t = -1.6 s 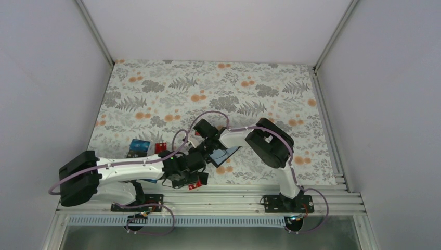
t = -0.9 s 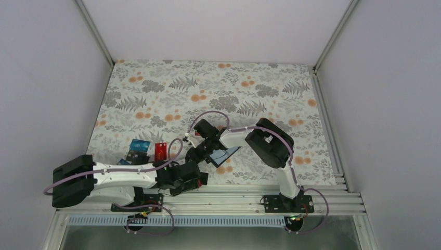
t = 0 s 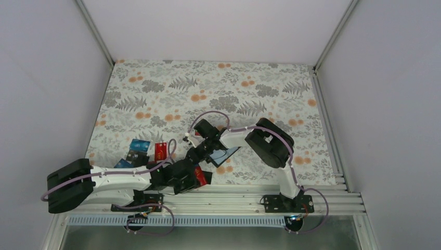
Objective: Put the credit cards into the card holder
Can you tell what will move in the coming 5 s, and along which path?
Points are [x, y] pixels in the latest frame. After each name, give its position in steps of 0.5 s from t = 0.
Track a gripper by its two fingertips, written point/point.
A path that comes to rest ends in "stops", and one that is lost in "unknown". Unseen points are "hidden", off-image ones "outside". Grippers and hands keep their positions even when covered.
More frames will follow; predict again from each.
red credit card: [200, 175] [193, 169] [186, 162] [180, 142] [186, 125] [187, 124] [186, 124] [185, 125] [184, 126] [183, 127] [204, 131]
black credit card: [204, 177] [195, 171] [187, 165] [182, 145] [188, 123] [189, 122] [188, 121] hidden hidden hidden hidden
robot's left gripper: [196, 185]/[199, 184] [197, 180]/[198, 179] [188, 175]/[189, 174] [181, 151]/[181, 151] [187, 136]/[188, 136] [187, 135]/[187, 135] [188, 134]/[188, 134] [189, 135]/[189, 135] [187, 136]/[188, 136] [174, 139]/[190, 139] [177, 138]/[193, 139]
robot's right gripper: [184, 165]/[186, 165] [183, 163]/[185, 162] [177, 146]/[180, 145] [191, 123]/[195, 122] [193, 127]/[196, 125] [193, 125]/[195, 122] [190, 123]/[192, 120] [189, 123]/[189, 121] [187, 123]/[187, 123] [184, 125]/[184, 124] [207, 124]/[207, 124]

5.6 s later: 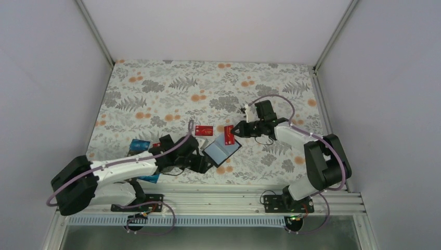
red credit card: [229, 135] [230, 136] [228, 139] [222, 146] [220, 146] [220, 146] [219, 150] [218, 151] stops
robot's left gripper: [201, 160]/[213, 164] [204, 161]/[211, 163] [200, 156]/[202, 156] [195, 154]/[198, 155] [194, 155]/[200, 156] [196, 156]/[202, 157] stops
robot's right gripper: [231, 131]/[232, 131] [233, 134]/[234, 134] [231, 136]/[231, 136] [224, 142]/[224, 142] [222, 142]/[222, 142] [222, 143]/[222, 143] [220, 146]/[220, 146] [219, 148]/[219, 148] stops

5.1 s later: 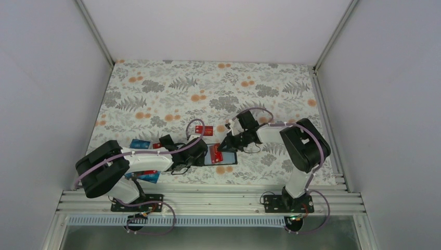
black folding card holder: [220, 154] [220, 155] [220, 155] [220, 155] [218, 156] [216, 156] [214, 155] [212, 155] [209, 155] [207, 154] [205, 153]
robot's right gripper: [218, 150]/[218, 150] [215, 151]/[215, 151] [212, 152]/[216, 153] [212, 151]/[222, 153] [228, 150]/[241, 152] [222, 156]/[233, 160] [222, 154]/[229, 158] [218, 153]/[224, 156] [209, 153]/[214, 155] [202, 153]/[207, 156] [198, 139]/[204, 140]

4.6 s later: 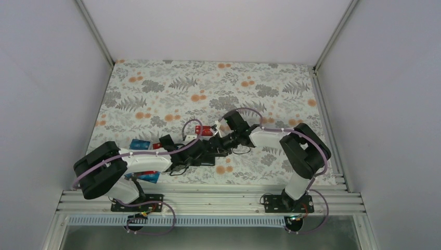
robot's left gripper: [195, 155]/[196, 155] [194, 155]/[195, 155] [194, 155]/[195, 155] [195, 155]/[195, 155] [201, 156]/[202, 156] [199, 151]/[209, 152] [198, 150]/[206, 150] stops
robot's right gripper: [201, 153]/[207, 155] [200, 138]/[205, 139] [210, 147]/[214, 147] [205, 153]/[208, 153] [210, 151]/[214, 150] stops

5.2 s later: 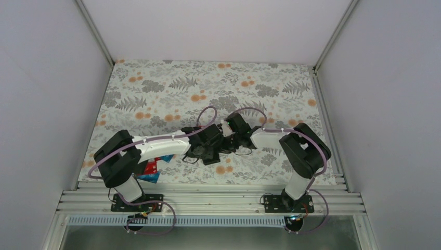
robot's right gripper: [208, 150]/[213, 151] [210, 150]/[216, 151] [221, 154]/[227, 154] [217, 155]/[222, 155] stops

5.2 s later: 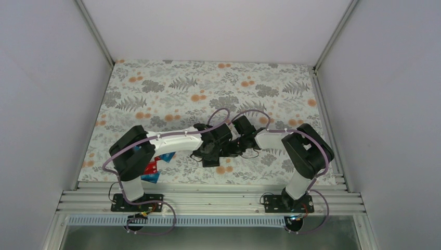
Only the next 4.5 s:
robot's left gripper: [208, 155]/[208, 155] [209, 155]/[209, 155] [210, 156]/[210, 156] [209, 154]/[215, 156] [194, 125]/[215, 130] [159, 100]/[183, 101] [131, 99]/[155, 98] [131, 113]/[153, 112] [132, 107]/[154, 108] [134, 106]/[155, 108]
robot's right gripper: [215, 155]/[219, 155] [215, 155]/[219, 155] [215, 155]/[219, 155] [216, 153]/[223, 153] [218, 120]/[236, 118] [250, 85]/[274, 87] [256, 103]/[279, 101] [272, 110]/[293, 111] [274, 107]/[294, 108] [272, 106]/[293, 106]

